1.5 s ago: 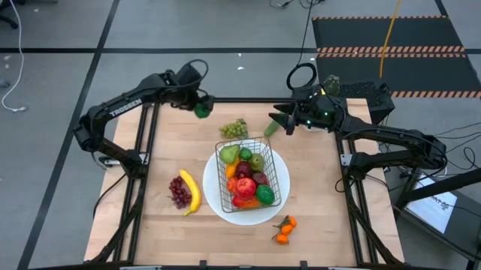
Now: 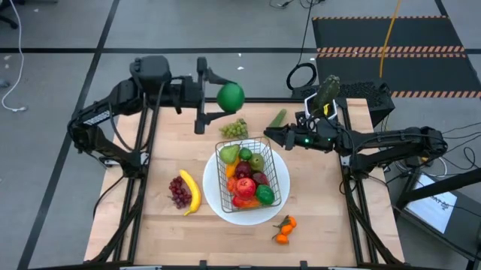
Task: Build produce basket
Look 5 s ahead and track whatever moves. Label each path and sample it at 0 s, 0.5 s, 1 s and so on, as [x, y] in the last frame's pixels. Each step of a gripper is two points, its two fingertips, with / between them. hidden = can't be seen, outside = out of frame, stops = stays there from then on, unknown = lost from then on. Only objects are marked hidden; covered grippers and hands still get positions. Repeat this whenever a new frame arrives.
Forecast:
green avocado: [231, 97] [231, 100] [231, 103] [232, 103] [232, 103] [237, 109] [243, 116] [247, 131] [247, 155] [247, 180] [254, 177]
robot's left gripper: [237, 85]/[236, 112] [238, 88]/[236, 116] [238, 91]/[236, 119] [238, 91]/[236, 120] [238, 91]/[236, 120] [238, 95]/[236, 117] [244, 105]/[246, 113] [253, 122]/[257, 132] [243, 152]/[247, 168] [245, 172]/[252, 188] [258, 164]/[269, 176]
robot's right gripper: [264, 131]/[266, 129] [264, 132]/[266, 129] [264, 131]/[267, 128] [264, 131]/[267, 128] [264, 133]/[267, 128] [264, 147]/[264, 140] [266, 157]/[263, 148] [271, 170]/[267, 162] [274, 175]/[269, 168] [277, 178]/[274, 172] [292, 174]/[291, 167]

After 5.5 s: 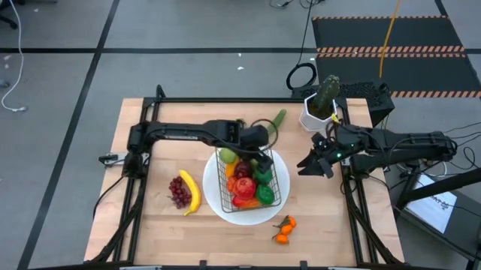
robot's left gripper: [256, 157]/[269, 168] [234, 146]/[246, 156] [227, 172]/[235, 183] [220, 190]/[226, 200] [220, 187]/[227, 195] [223, 179]/[230, 187] [227, 175]/[234, 183] [227, 173]/[235, 180] [228, 171]/[236, 177] stops
robot's right gripper: [298, 173]/[297, 166] [290, 194]/[290, 188] [294, 232]/[295, 226] [293, 238]/[291, 226] [297, 232]/[292, 213] [296, 230]/[290, 213] [296, 229]/[289, 213] [297, 226]/[290, 211] [290, 230]/[283, 215] [288, 228]/[284, 219] [287, 232]/[283, 223]

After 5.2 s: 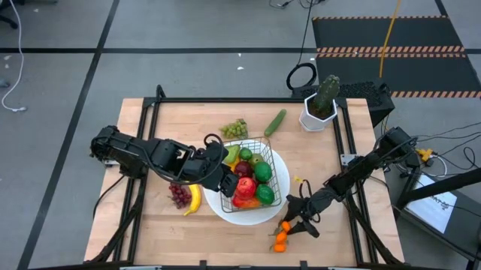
tangerine cluster with leaves: [281, 237] [279, 243] [275, 220] [284, 184] [295, 141] [298, 137] [299, 137] [299, 137] [298, 137] stops
robot's left gripper: [231, 168]/[238, 175] [231, 168]/[238, 175] [231, 167]/[239, 174] [231, 164]/[239, 171] [232, 159]/[240, 165] stops
robot's right gripper: [286, 234]/[282, 225] [284, 238]/[278, 230] [282, 218]/[277, 207] [291, 184]/[287, 171] [303, 144]/[306, 130] [306, 139]/[310, 125] [307, 139]/[310, 126] [307, 138]/[309, 126] [307, 137]/[308, 128] [305, 137]/[304, 133] [304, 137]/[302, 135]

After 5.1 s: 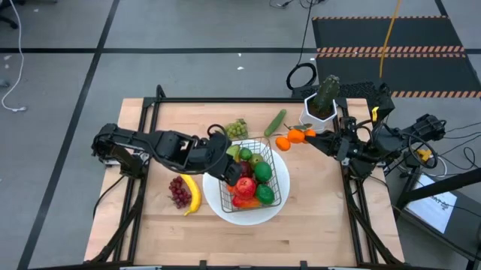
tangerine cluster with leaves: [295, 138] [295, 139] [292, 146] [289, 153] [285, 158] [285, 158] [285, 159] [279, 156] [256, 141] [240, 146] [236, 156]
robot's left gripper: [233, 157]/[241, 164] [240, 159]/[247, 166] [257, 157]/[263, 162] [265, 145]/[274, 150] [272, 144]/[282, 149] [280, 147]/[286, 149] [283, 150]/[283, 150] [281, 147]/[281, 147] [257, 129]/[257, 130] [233, 138]/[233, 138] [237, 148]/[238, 149]
robot's right gripper: [304, 137]/[302, 135] [304, 139]/[303, 133] [301, 148]/[301, 138] [297, 155]/[297, 143] [292, 159]/[292, 147] [292, 159]/[292, 147] [292, 159]/[292, 147] [300, 159]/[297, 143] [316, 158]/[309, 142] [310, 161]/[305, 146] [301, 155]/[300, 140]

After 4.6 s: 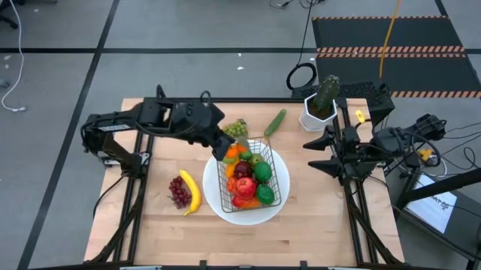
tangerine cluster with leaves: [237, 149] [235, 158] [234, 161] stops
robot's left gripper: [234, 140]/[235, 141] [239, 150]/[240, 150] [237, 160]/[238, 161] [229, 156]/[233, 159] [220, 149]/[230, 158] [201, 139]/[209, 144] [185, 178]/[193, 181] [187, 195]/[197, 198] [189, 190]/[201, 191] [189, 189]/[200, 188] [193, 188]/[199, 188]
robot's right gripper: [308, 162]/[303, 146] [301, 153]/[301, 139] [302, 142]/[303, 133] [302, 137]/[304, 129] [294, 141]/[296, 133] [285, 133]/[290, 126] [291, 132]/[295, 123] [294, 138]/[296, 126] [296, 150]/[295, 138] stops

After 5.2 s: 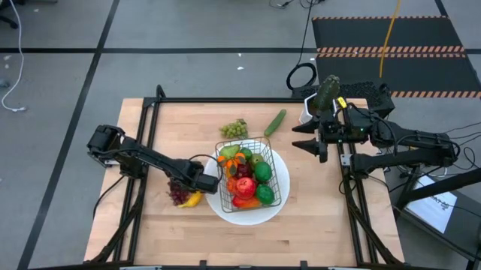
yellow banana: [195, 187] [191, 181] [185, 163] [186, 144] [188, 124] [186, 124] [180, 116] [176, 116] [176, 121] [176, 122] [179, 120]
robot's left gripper: [196, 188]/[202, 189] [195, 182]/[201, 183] [187, 167]/[193, 167] [192, 153]/[195, 154] [195, 131]/[192, 132] [192, 131]/[188, 132] [189, 125]/[186, 132] [187, 123]/[187, 134] stops
robot's right gripper: [292, 143]/[292, 130] [291, 134]/[293, 126] [288, 135]/[289, 132] [275, 141]/[274, 137] [266, 158]/[265, 153] [269, 164]/[267, 158] stops

